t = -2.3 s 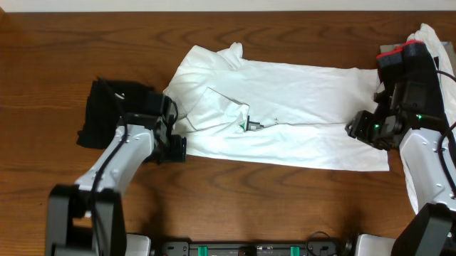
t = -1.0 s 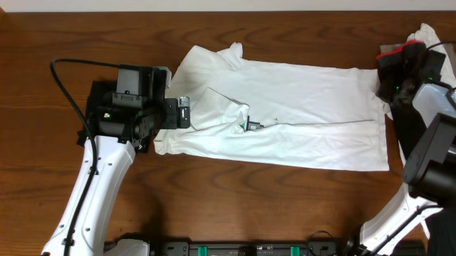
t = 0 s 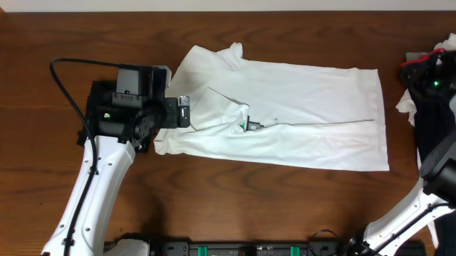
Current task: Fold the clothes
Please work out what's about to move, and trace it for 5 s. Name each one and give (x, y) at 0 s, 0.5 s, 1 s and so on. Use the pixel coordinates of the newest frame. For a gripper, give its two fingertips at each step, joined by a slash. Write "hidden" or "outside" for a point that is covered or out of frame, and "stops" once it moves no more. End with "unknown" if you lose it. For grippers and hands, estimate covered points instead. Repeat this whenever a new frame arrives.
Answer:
robot's left gripper: (155, 106)/(189, 107) (155, 104)/(190, 105) (155, 104)/(190, 105) (155, 104)/(190, 106) (155, 104)/(190, 106) (155, 104)/(190, 105) (155, 104)/(190, 105) (155, 104)/(190, 105) (155, 102)/(190, 104) (160, 87)/(194, 93) (194, 51)/(220, 63)
robot's right gripper: (400, 72)/(407, 79) (379, 56)/(389, 60) (372, 66)/(387, 73) (372, 70)/(374, 71) (381, 58)/(381, 58) (381, 72)/(381, 72) (374, 107)/(374, 107) (378, 118)/(378, 118) (372, 116)/(384, 120) (371, 114)/(385, 119) (367, 112)/(381, 117)

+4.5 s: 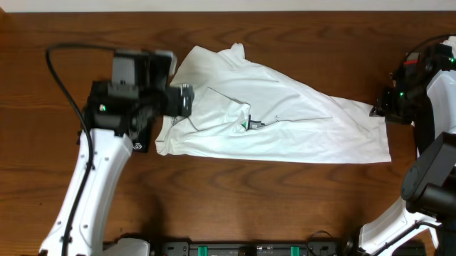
robot's left gripper: (160, 87)/(194, 93) (194, 51)/(220, 63) (223, 42)/(244, 57) (228, 47)/(243, 57) (235, 54)/(236, 54) (232, 60)/(232, 60) (228, 32)/(245, 39) (229, 44)/(244, 50) (230, 47)/(243, 52) (236, 54)/(236, 54) (231, 53)/(232, 53)
robot's right gripper: (371, 114)/(385, 119) (367, 112)/(381, 117) (366, 111)/(380, 116) (364, 112)/(378, 116) (361, 114)/(374, 118) (361, 114)/(374, 118) (361, 114)/(373, 118) (359, 114)/(371, 117) (356, 114)/(367, 117) stops

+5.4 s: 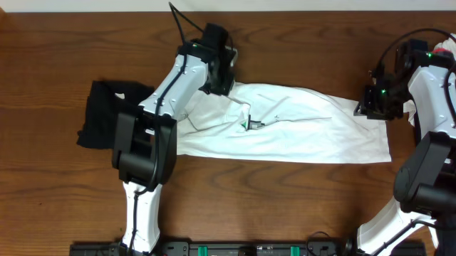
robot's left gripper: (224, 90)/(225, 90) (221, 92)/(230, 96) (203, 73)/(220, 80) (199, 79)/(211, 84) (203, 80)/(204, 80) (195, 82)/(196, 82) (188, 85)/(189, 86) stops
robot's right gripper: (355, 113)/(366, 116) (355, 112)/(367, 115) (355, 111)/(367, 115) (355, 111)/(367, 114) (355, 111)/(367, 114) (355, 110)/(368, 114) (354, 112)/(368, 116) (357, 115)/(372, 119) (355, 127)/(370, 133) (359, 127)/(362, 129) (365, 126)/(365, 126)

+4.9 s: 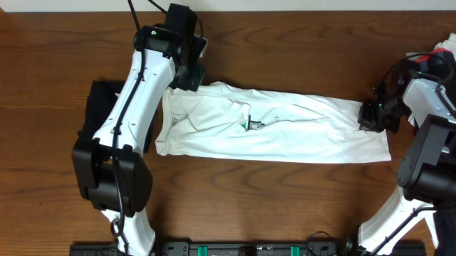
robot's left gripper: (188, 81)/(189, 82) (184, 93)/(185, 93) (178, 104)/(179, 105) (171, 110)/(180, 114) (172, 99)/(190, 107) (179, 111)/(196, 119) (183, 127)/(184, 127) (178, 131)/(183, 134) (191, 100)/(204, 107) (201, 115)/(210, 120) (212, 128)/(212, 128)
robot's right gripper: (362, 128)/(362, 128) (382, 108)/(382, 108) (383, 109)/(383, 109) (380, 108)/(386, 110) (378, 110)/(389, 115) (373, 112)/(384, 118) stops

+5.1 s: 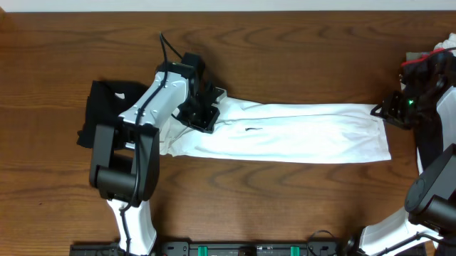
robot's left gripper: (214, 131)/(214, 131) (235, 140)/(241, 144) (212, 129)/(219, 133) (173, 103)/(185, 105) (173, 110)/(177, 111) (174, 103)/(175, 103) (173, 85)/(174, 85) (160, 87)/(173, 89) (160, 96)/(175, 97) (179, 107)/(194, 109) (187, 133)/(200, 135)
robot's right gripper: (372, 112)/(383, 118) (373, 112)/(383, 118) (373, 112)/(383, 117) (372, 112)/(383, 118) (372, 112)/(383, 118) (373, 112)/(385, 118) (373, 112)/(385, 118) (374, 113)/(387, 120) (376, 110)/(390, 117) (371, 111)/(381, 116) (378, 108)/(378, 108)

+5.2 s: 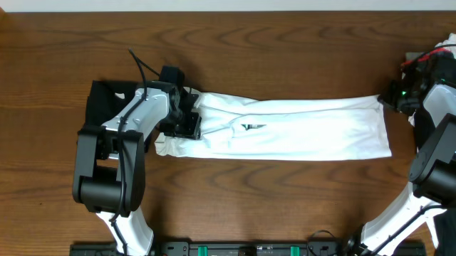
white T-shirt: (271, 127) (272, 124) (272, 123) (271, 123) (271, 123) (280, 122) (308, 117) (292, 117) (285, 118) (279, 119) (274, 119)
robot's left gripper: (187, 133)/(201, 135) (187, 133)/(201, 135) (182, 136)/(203, 139) (168, 100)/(202, 108) (160, 95)/(196, 105) stops
robot's right gripper: (381, 96)/(381, 96) (379, 81)/(386, 86) (359, 93)/(372, 104) (378, 108)/(393, 119) (362, 105)/(376, 112) (372, 114)/(372, 114) (412, 91)/(412, 91) (326, 87)/(326, 87) (276, 102)/(287, 102) (306, 100)/(308, 100) (285, 121)/(285, 121)

